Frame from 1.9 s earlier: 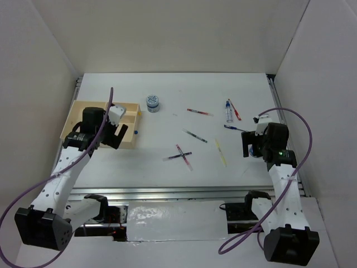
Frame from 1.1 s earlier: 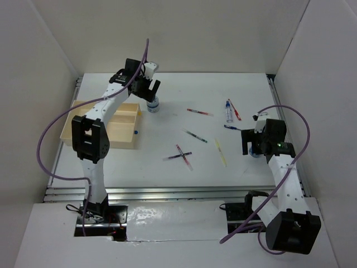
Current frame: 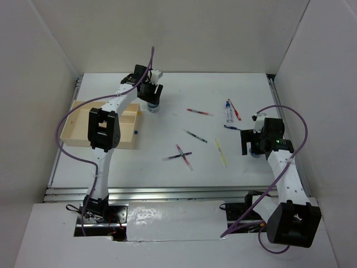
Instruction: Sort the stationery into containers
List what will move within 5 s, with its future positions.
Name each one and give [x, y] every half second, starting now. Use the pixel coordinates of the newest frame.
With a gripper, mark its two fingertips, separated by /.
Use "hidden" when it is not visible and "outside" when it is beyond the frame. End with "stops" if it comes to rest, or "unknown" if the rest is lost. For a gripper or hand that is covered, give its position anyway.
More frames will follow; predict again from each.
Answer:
blue patterned-lid jar: [153, 104] [135, 90] [107, 120] [105, 129] [110, 128] stops
robot's left gripper: [148, 99]/[159, 104] [142, 83]/[153, 88] [92, 117]/[106, 119] [98, 122]/[111, 124] [103, 123]/[116, 125] [103, 124]/[115, 126] [104, 124]/[117, 126] [103, 109]/[118, 112] [129, 107]/[143, 117] [131, 110]/[145, 121] [130, 111]/[145, 122]
robot's right gripper: [243, 150]/[262, 148] [247, 147]/[266, 146] [246, 148]/[265, 146] [246, 147]/[266, 146] [247, 148]/[267, 146] [248, 148]/[267, 147] [248, 148]/[267, 147] [249, 150]/[269, 149] [258, 152]/[277, 152] [253, 151]/[270, 152] [253, 149]/[267, 148]

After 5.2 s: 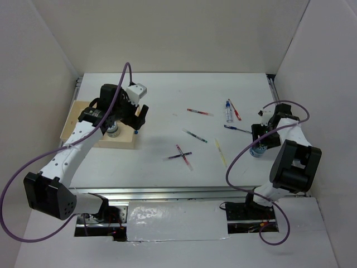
blue patterned-lid jar: [257, 149] [227, 126] [172, 138] [158, 159] [156, 163] [156, 163] [156, 163] [156, 163] [156, 161] [155, 159] [155, 158]
robot's left gripper: [130, 111]/[145, 121] [128, 112]/[143, 121] [97, 108]/[113, 108] [93, 110]/[109, 109] [94, 111]/[109, 112] [115, 115]/[129, 123] [152, 149]/[158, 166] [153, 149]/[158, 165] [155, 150]/[159, 162] [154, 153]/[155, 156] [149, 142]/[155, 157]
robot's right gripper: [253, 148]/[266, 148] [228, 131]/[239, 126] [172, 141]/[179, 130] [154, 168]/[158, 155] [152, 171]/[157, 154] [194, 123]/[209, 113] [219, 139]/[235, 135] [218, 140]/[233, 135] stops

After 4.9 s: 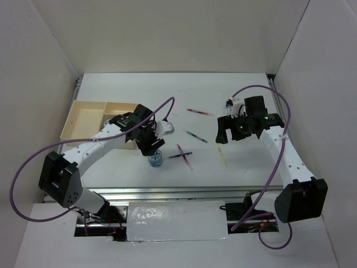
blue patterned-lid jar: [155, 158] [155, 158] [155, 158] [151, 150] [126, 128] [123, 132] [123, 135] stops
robot's left gripper: [149, 143]/[154, 154] [150, 144]/[157, 159] [153, 149]/[158, 161] [148, 142]/[155, 153] [120, 120]/[129, 129] [116, 124]/[125, 131] [117, 129]/[126, 136] [118, 130]/[126, 137] [117, 128]/[126, 136] [119, 101]/[130, 110] [121, 107]/[134, 116]
robot's right gripper: [216, 141]/[232, 136] [215, 142]/[230, 137] [214, 142]/[229, 138] [214, 142]/[229, 138] [213, 143]/[229, 138] [213, 143]/[228, 138] [213, 143]/[228, 138] [213, 144]/[228, 138] [214, 143]/[230, 138] [228, 114]/[238, 114] [225, 113]/[234, 113]

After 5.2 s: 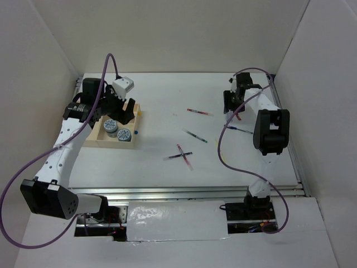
clear spray bottle with blue cap: [229, 112] [229, 112] [219, 89] [195, 93] [169, 100] [161, 102] [157, 103] [156, 102] [155, 102] [148, 99] [134, 95]
robot's left gripper: [121, 107]/[134, 116] [120, 107]/[133, 116] [110, 99]/[124, 102] [136, 97]/[143, 101] [151, 103]/[153, 106] [152, 99]/[152, 99] [152, 99]/[153, 98] [153, 101]/[154, 100] [154, 102]/[155, 101] [154, 102]/[155, 101] [129, 89]/[134, 91]
robot's right gripper: [225, 113]/[233, 113] [225, 116]/[231, 116] [218, 100]/[223, 99] [183, 97]/[186, 93] [167, 110]/[169, 107] [161, 107]/[164, 106] [156, 111]/[159, 109] [155, 109]/[158, 108] [154, 110]/[157, 109] [153, 110]/[158, 108] [187, 99]/[197, 94]

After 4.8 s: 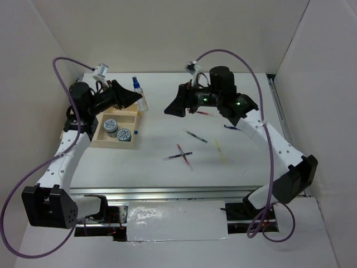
clear spray bottle with blue cap: [140, 94] [121, 98] hidden hidden hidden [124, 112] hidden [124, 112] stops
robot's left gripper: [138, 94]/[142, 95] [120, 96]/[124, 102] [120, 99]/[121, 106] [121, 107]/[121, 113] [119, 99]/[119, 112] [124, 82]/[128, 91] [155, 127]/[155, 140] [179, 151]/[173, 159] [182, 154]/[177, 160] [185, 157]/[181, 161] [186, 158]/[183, 161]
robot's right gripper: [165, 110]/[174, 105] [203, 106]/[214, 103] [207, 107]/[218, 105] [207, 108]/[217, 106] [206, 108]/[217, 107] [211, 112]/[222, 110] [223, 130]/[235, 129] [231, 137]/[245, 137] stops

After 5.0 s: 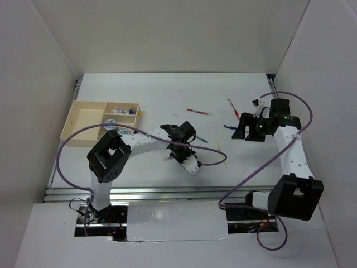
pink pen: hidden hidden hidden [84, 99] [88, 113] [96, 121] hidden hidden hidden hidden hidden
dark purple pen: [178, 156] [178, 156] [178, 156] [178, 156] [178, 156] [178, 156] [178, 156] [178, 156] [178, 156] [178, 155] [181, 144]
robot's left gripper: [186, 158]/[183, 161] [185, 162]/[184, 164] [203, 150]/[202, 152] [92, 91]/[94, 92] [89, 109]/[91, 109] [97, 116]/[99, 116] [97, 118]/[102, 118] [92, 96]/[101, 99] [103, 99]/[113, 106] [112, 103]/[121, 110] [116, 102]/[125, 107]
robot's right gripper: [233, 137]/[245, 139] [232, 137]/[245, 139] [232, 138]/[244, 139] [229, 138]/[241, 139] [228, 139]/[240, 140] [228, 139]/[240, 141] [215, 137]/[226, 134] [185, 142]/[188, 137] [182, 151]/[184, 145] [183, 158]/[185, 152] [185, 158]/[185, 158]

